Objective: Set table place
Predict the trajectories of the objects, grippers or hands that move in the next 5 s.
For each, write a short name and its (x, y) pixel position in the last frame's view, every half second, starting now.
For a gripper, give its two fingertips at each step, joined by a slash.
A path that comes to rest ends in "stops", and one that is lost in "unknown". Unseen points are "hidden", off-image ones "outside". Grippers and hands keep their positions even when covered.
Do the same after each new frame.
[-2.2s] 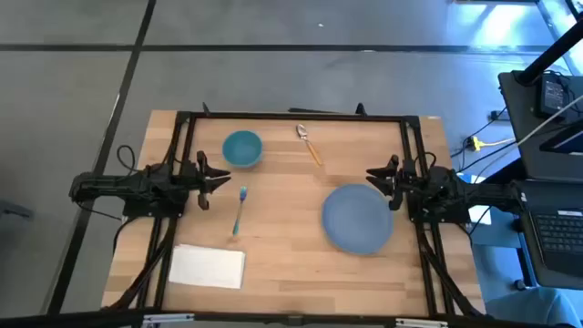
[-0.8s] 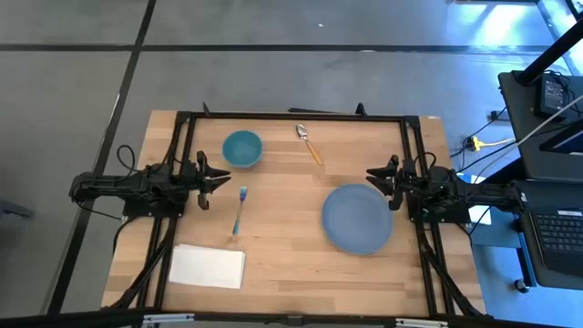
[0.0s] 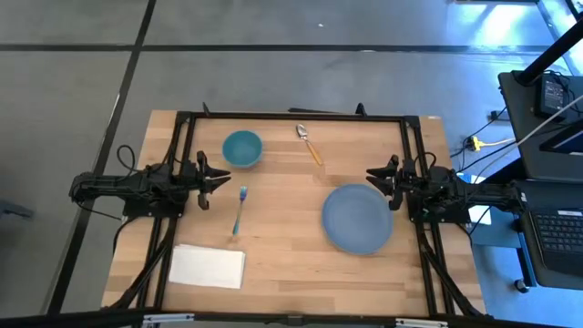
robot's left gripper: (230, 173)/(231, 177) (230, 173)/(231, 177) (230, 170)/(230, 174) (229, 168)/(230, 172) (226, 164)/(227, 168) (221, 151)/(222, 154) (223, 154)/(225, 157) (227, 162)/(229, 165) (230, 165)/(231, 172) stops
robot's right gripper: (366, 177)/(366, 171) (366, 177)/(367, 171) (371, 166)/(371, 161) (373, 157)/(375, 152) (369, 168)/(368, 165) (387, 154)/(385, 150) (357, 169)/(361, 164) (357, 182)/(361, 176) (352, 184)/(357, 179) (360, 185)/(365, 180) (361, 187)/(366, 182)

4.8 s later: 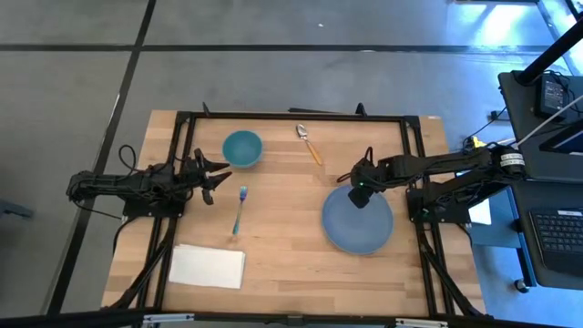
blue plate: (357, 219) (357, 218) (357, 218) (346, 217) (321, 216) (297, 216) (290, 235) (289, 241) stops
robot's left gripper: (230, 165)/(232, 172) (230, 165)/(231, 172) (230, 165)/(231, 172) (230, 165)/(231, 172) (230, 165)/(231, 172) (230, 165)/(231, 172) (230, 165)/(232, 172) (230, 166)/(232, 173) (227, 157)/(230, 163) (239, 151)/(242, 158) (246, 148)/(250, 154)
robot's right gripper: (361, 187)/(366, 182) (361, 187)/(366, 182) (363, 189)/(368, 184) (364, 187)/(369, 183) (364, 186)/(364, 186) (322, 191)/(322, 191) (312, 210)/(313, 209) (309, 206)/(310, 205) (307, 182)/(308, 180) (304, 179)/(305, 177) (307, 186)/(308, 184)

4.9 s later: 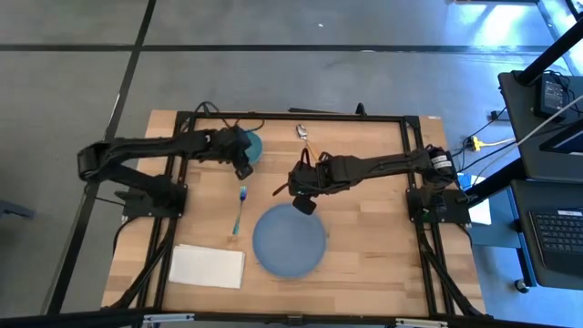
teal bowl: (242, 149) (242, 149) (243, 148) (243, 148) (243, 146) (242, 144) (258, 149) (273, 185) (285, 219) (288, 226) (289, 227)
robot's left gripper: (245, 151)/(248, 157) (251, 150)/(255, 156) (252, 154)/(256, 160) (253, 160)/(257, 166) (253, 156)/(256, 162) (253, 157)/(253, 157) (263, 165)/(263, 165) (278, 206)/(278, 206) (285, 242)/(285, 242) (291, 251)/(291, 252) (294, 245)/(294, 251)
robot's right gripper: (307, 184)/(308, 182) (307, 183)/(308, 182) (307, 183)/(308, 182) (308, 184)/(309, 182) (308, 184)/(309, 182) (312, 184)/(313, 182) (340, 179)/(341, 177) (353, 195)/(354, 193) (340, 192)/(341, 190) (341, 186)/(342, 184) (341, 187)/(342, 185)

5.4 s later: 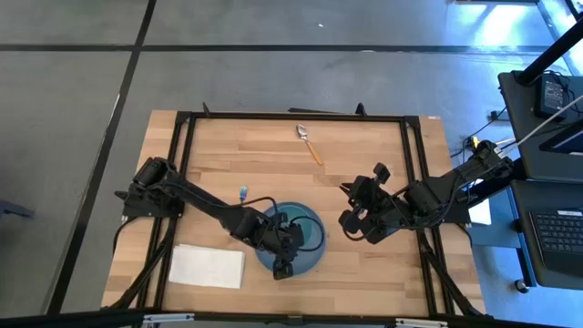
robot's left gripper: (295, 246)/(296, 254) (284, 200)/(286, 208) (240, 161)/(245, 167) (229, 179)/(234, 183) (233, 191)/(237, 193) (237, 203)/(240, 205) (238, 206)/(243, 209) (247, 204)/(252, 208) (244, 203)/(249, 207) stops
robot's right gripper: (341, 187)/(342, 185) (341, 190)/(342, 188) (342, 197)/(343, 196) (342, 200)/(343, 198) (340, 201)/(342, 199) (340, 201)/(342, 199) (341, 201)/(342, 199) (340, 201)/(342, 199) (340, 209)/(341, 207) (339, 221)/(340, 219) (339, 223)/(340, 221)

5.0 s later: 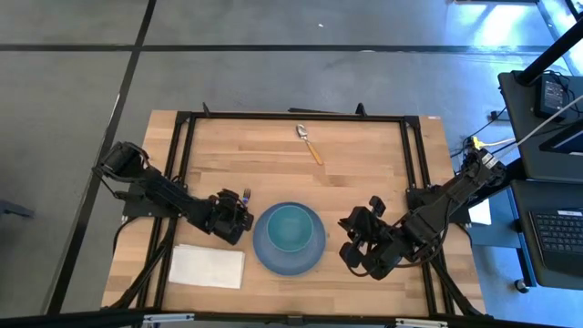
fork with teal handle: (241, 213) (243, 216) (244, 218) (244, 218) (244, 217) (248, 218) (248, 224) (246, 227) stops
robot's left gripper: (241, 206)/(247, 209) (241, 207)/(245, 209) (240, 208)/(243, 210) (241, 211)/(247, 215) (243, 212)/(245, 213) (252, 214)/(252, 214) (249, 220)/(250, 220) (247, 223)/(249, 224) (240, 219)/(246, 220) (244, 201)/(248, 203) (236, 155)/(240, 158)
robot's right gripper: (339, 223)/(340, 221) (339, 223)/(340, 221) (339, 223)/(340, 221) (339, 223)/(340, 221) (339, 223)/(340, 221) (339, 223)/(340, 221) (340, 228)/(341, 226) (339, 229)/(340, 226) (337, 230)/(338, 228) (333, 234)/(333, 232) (313, 216)/(314, 214)

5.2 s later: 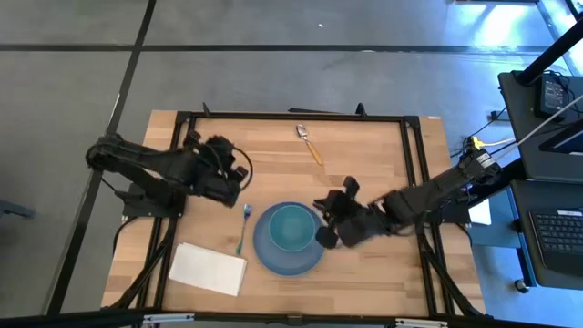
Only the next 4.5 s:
robot's left gripper: (229, 141)/(233, 144) (222, 127)/(226, 130) (220, 122)/(224, 125) (218, 119)/(222, 122) (220, 126)/(223, 128) (221, 128)/(223, 129) (221, 128)/(222, 129) (222, 129)/(222, 129) (222, 128)/(223, 129) (225, 122)/(228, 124)
robot's right gripper: (313, 203)/(314, 201) (313, 164)/(314, 162) (316, 132)/(318, 131) (307, 136)/(308, 135) (308, 141)/(309, 140) (308, 140)/(309, 138) (308, 144)/(315, 136) (307, 150)/(313, 142) (306, 148)/(312, 143) (307, 156)/(312, 151)

